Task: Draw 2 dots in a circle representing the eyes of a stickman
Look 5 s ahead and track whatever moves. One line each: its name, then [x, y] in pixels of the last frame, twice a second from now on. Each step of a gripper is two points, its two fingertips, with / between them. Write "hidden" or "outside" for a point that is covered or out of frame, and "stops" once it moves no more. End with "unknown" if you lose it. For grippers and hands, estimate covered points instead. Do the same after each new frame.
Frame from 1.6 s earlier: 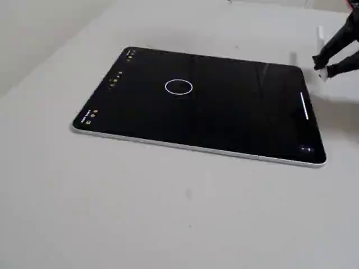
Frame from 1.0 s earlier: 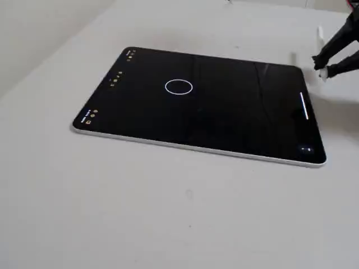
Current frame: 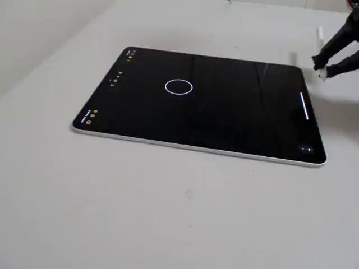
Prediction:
white stylus pen: [322, 53] [283, 39] [242, 29] [208, 29] [189, 33] [168, 36] [161, 41] [161, 43] [160, 40] [159, 36] [160, 34]
black robot gripper: [316, 63]/[325, 73] [281, 52]/[287, 53] [242, 47]/[245, 41] [209, 50]/[212, 43] [191, 54]/[194, 47] [170, 58]/[174, 51] [163, 64]/[167, 55] [163, 66]/[167, 57] [162, 60]/[166, 52] [161, 53]/[165, 47] [163, 54]/[167, 46]

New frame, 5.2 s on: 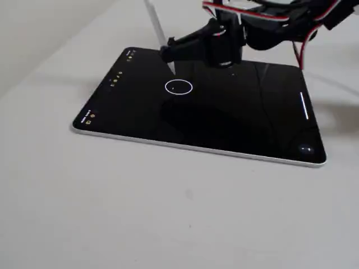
white stylus pen: [160, 35] [161, 41] [161, 45] [161, 45] [168, 32] [182, 6] [231, 21] [285, 43] [325, 60] stops
black robot gripper: [164, 55]/[168, 47] [166, 62]/[169, 53] [167, 67]/[170, 58] [166, 66]/[170, 57] [166, 66]/[170, 57] outside outside outside [325, 71]/[335, 80] stops

